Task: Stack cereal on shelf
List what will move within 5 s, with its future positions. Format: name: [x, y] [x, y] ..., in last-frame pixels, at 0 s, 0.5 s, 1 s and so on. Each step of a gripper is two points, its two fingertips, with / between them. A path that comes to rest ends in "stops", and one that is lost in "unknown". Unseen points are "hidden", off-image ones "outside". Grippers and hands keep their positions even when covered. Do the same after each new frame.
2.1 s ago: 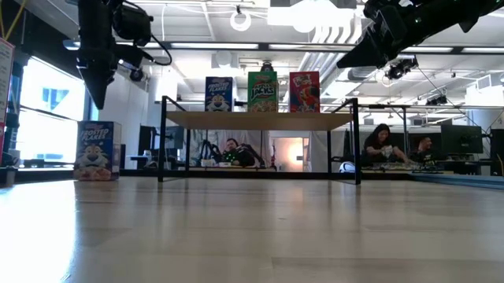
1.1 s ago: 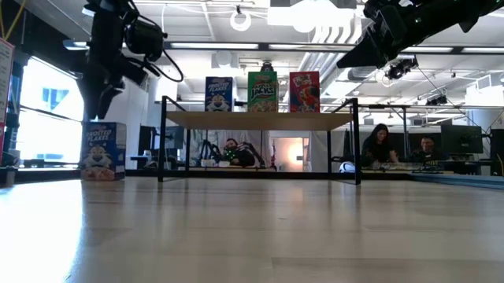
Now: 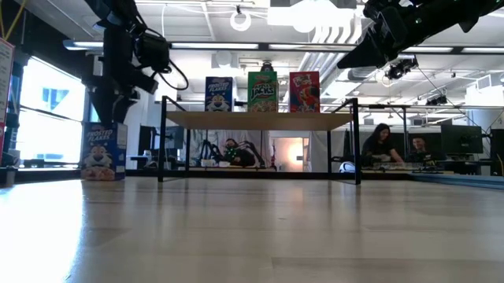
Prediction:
blue Frosted Flakes box: [104, 151] [104, 149] [112, 108] [157, 51] [192, 51] [201, 63] [211, 75] [218, 84] [218, 85] [214, 88] [213, 89]
robot's left gripper: [118, 128]/[108, 128] [114, 127]/[107, 126] [117, 87]/[113, 87] [153, 22]/[152, 22] [193, 38]/[191, 38] [211, 66]/[209, 66] [212, 67]/[211, 67] [217, 66]/[217, 66] [216, 66]/[217, 66] [213, 67]/[212, 67] [211, 67]/[211, 68]

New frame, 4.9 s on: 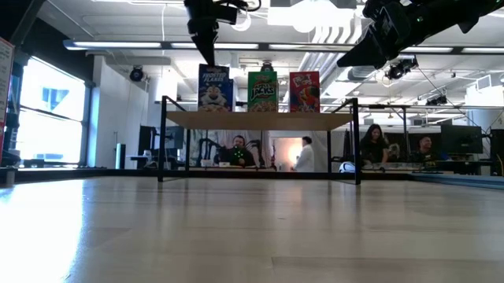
robot's left gripper: [212, 67]/[212, 68] [199, 38]/[201, 37] [218, 40]/[218, 40] [218, 88]/[218, 88] [213, 103]/[213, 103] [186, 87]/[186, 87] [197, 95]/[197, 95] [203, 96]/[203, 96] [192, 87]/[192, 87] [194, 71]/[194, 71] [178, 56]/[178, 56]
robot's right gripper: [337, 64]/[337, 64] [337, 64]/[337, 64] [339, 68]/[339, 68] [337, 66]/[337, 66] [337, 67]/[337, 67] [337, 67]/[337, 67] [337, 67]/[337, 67] [337, 67]/[337, 67] [337, 67]/[337, 67] [320, 78]/[320, 78] [302, 75]/[302, 75]

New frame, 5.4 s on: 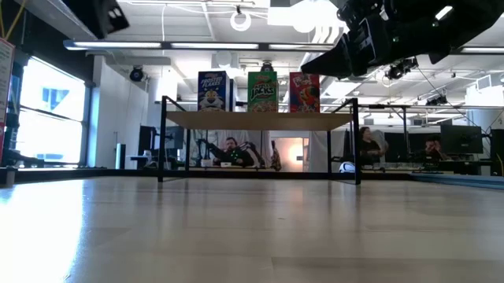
red Froot Loops box: [3, 110] [3, 110] [3, 110] [3, 111] [4, 114] [5, 118] [26, 117] [51, 117] [99, 122] [148, 127] [134, 129]
robot's left gripper: [103, 37]/[102, 36] [9, 1]/outside outside outside outside outside outside outside [59, 96]/[59, 96] [141, 99]/[141, 99] [69, 41]/[69, 41]
robot's right gripper: [300, 69]/[300, 69] [301, 69]/[301, 69] [302, 66]/[302, 66] [303, 64]/[303, 64] [303, 63]/[303, 63] [302, 61]/[302, 61] [303, 62]/[303, 63] [275, 63]/[273, 76] [275, 54]/[277, 69] [234, 30]/[250, 65] [121, 33]/[165, 68]

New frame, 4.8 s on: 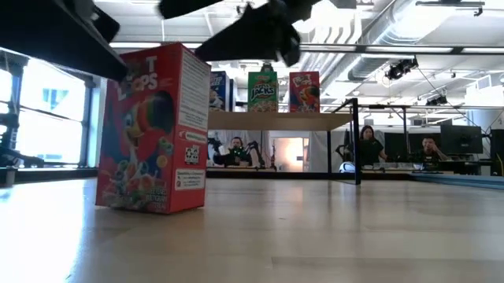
red Froot Loops box: [154, 130] [122, 129] [121, 130] [123, 131] [105, 117] [184, 39] [284, 20] [309, 39] [308, 59] [309, 81] [309, 88]
robot's left gripper: [121, 71]/[121, 71] outside outside [45, 54]/[45, 54] [72, 61]/[72, 61] [99, 68]/[99, 68] [191, 60]/[191, 60] [228, 40]/[228, 40] [224, 66]/[224, 66] [223, 72]/[223, 72] [223, 72]/[223, 72]
robot's right gripper: [161, 13]/[194, 56] [103, 46]/[154, 72] [103, 47]/[153, 74] [106, 72]/[150, 94] [104, 68]/[128, 86] outside outside [307, 24]/[303, 30] [304, 42]/[301, 48] [309, 68]/[307, 73] [307, 74]/[306, 78]

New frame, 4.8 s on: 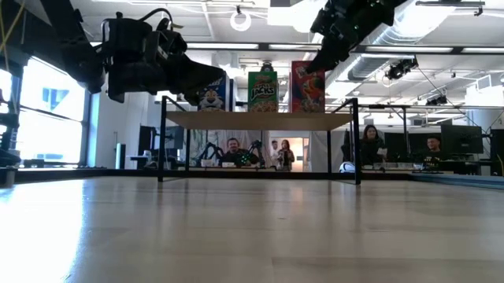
robot's right gripper: [307, 73]/[305, 77] [308, 76]/[307, 80] [309, 76]/[308, 81] [320, 57]/[319, 62] [322, 68]/[322, 68] [324, 81]/[325, 81] [324, 82]/[324, 82] [320, 84]/[320, 84] [330, 76]/[330, 76] [443, 29]/[436, 42] outside

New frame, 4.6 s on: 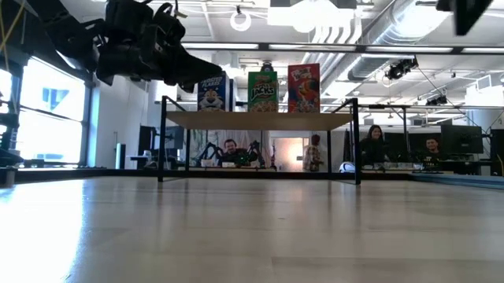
blue Frosted Flakes box: hidden hidden hidden hidden hidden hidden [293, 68] [269, 79] [269, 79] [263, 75] [249, 64]
robot's left gripper: [222, 69]/[222, 69] [220, 75]/[220, 75] [218, 69]/[218, 69] [218, 69]/[218, 69] [213, 72]/[213, 72] [183, 55]/[183, 55] [180, 54]/[180, 54] [209, 44]/[205, 37] [237, 53]/[234, 46] [241, 56]/[237, 39] [217, 56]/[214, 40]
robot's right gripper: [475, 13]/[461, 35] outside outside outside outside outside [306, 36]/[302, 47] [277, 55]/[275, 63] [277, 56]/[275, 63] [275, 55]/[273, 62] [265, 51]/[264, 58]

